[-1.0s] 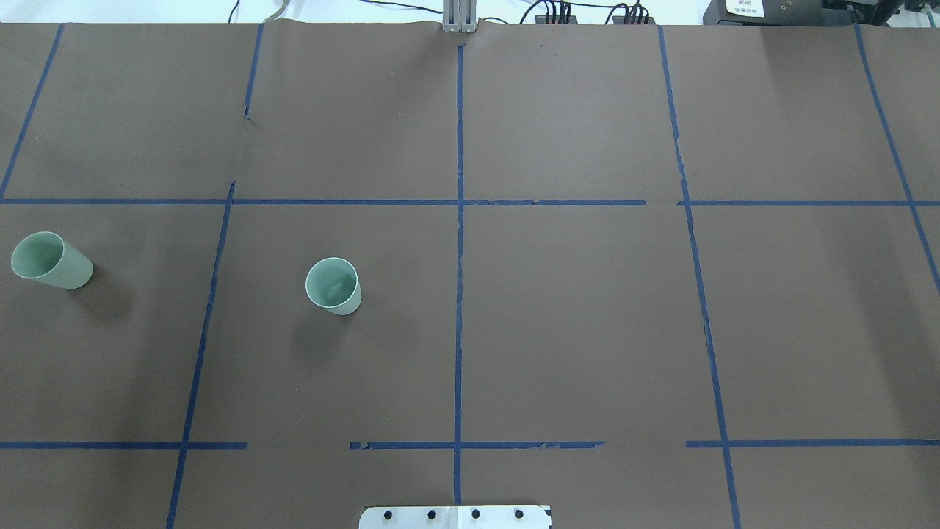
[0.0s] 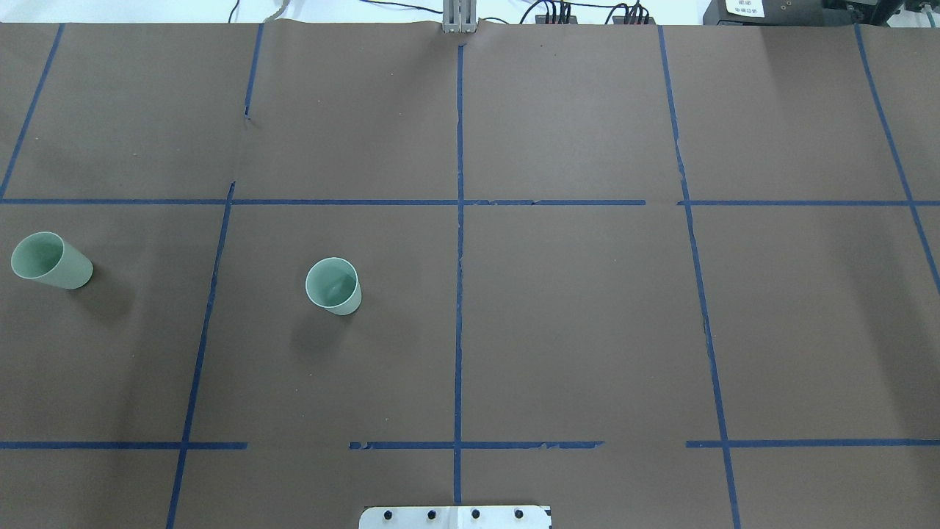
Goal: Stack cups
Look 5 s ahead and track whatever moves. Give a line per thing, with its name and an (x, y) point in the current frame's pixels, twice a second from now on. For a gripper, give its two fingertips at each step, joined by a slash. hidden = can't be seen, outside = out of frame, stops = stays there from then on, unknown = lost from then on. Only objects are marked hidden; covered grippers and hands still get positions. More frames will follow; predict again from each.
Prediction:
pale green cup: (51, 260) (51, 260) (51, 260) (51, 260) (51, 260) (51, 260) (58, 250) (105, 201) (211, 170) (284, 209) (312, 237)
black robot gripper: outside outside outside outside outside (35, 253)/(18, 255) (34, 248)/(24, 249) (80, 199)/(68, 202) (187, 170)/(177, 173) (263, 214)/(252, 217) (292, 242)/(282, 245)

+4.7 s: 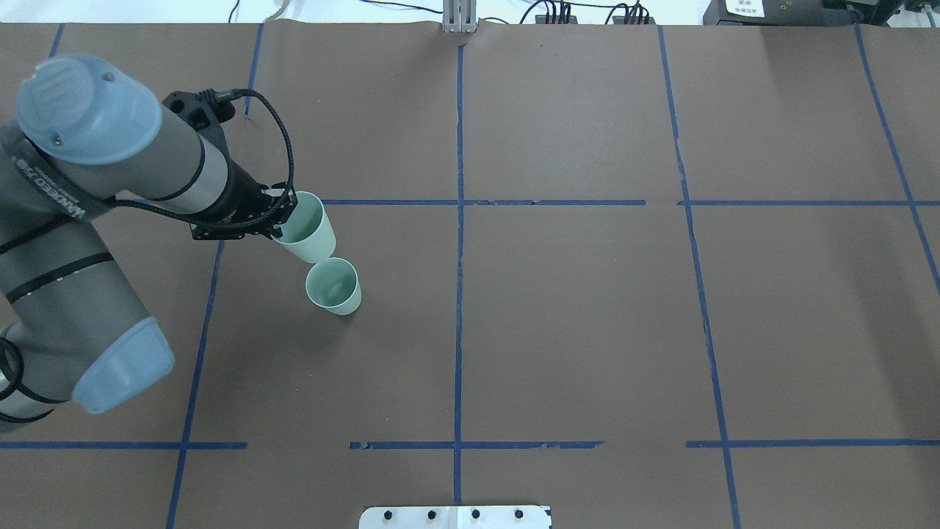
pale green cup: (304, 226) (315, 242) (326, 257) (328, 267) (330, 277) stops
black robot gripper: (284, 232)/(273, 235) (295, 246)/(286, 250) (307, 260)/(298, 265) (311, 262)/(296, 266) (314, 264)/(295, 267) (308, 254)/(287, 258) (279, 233)/(260, 237) (100, 206)/(87, 209) outside outside outside

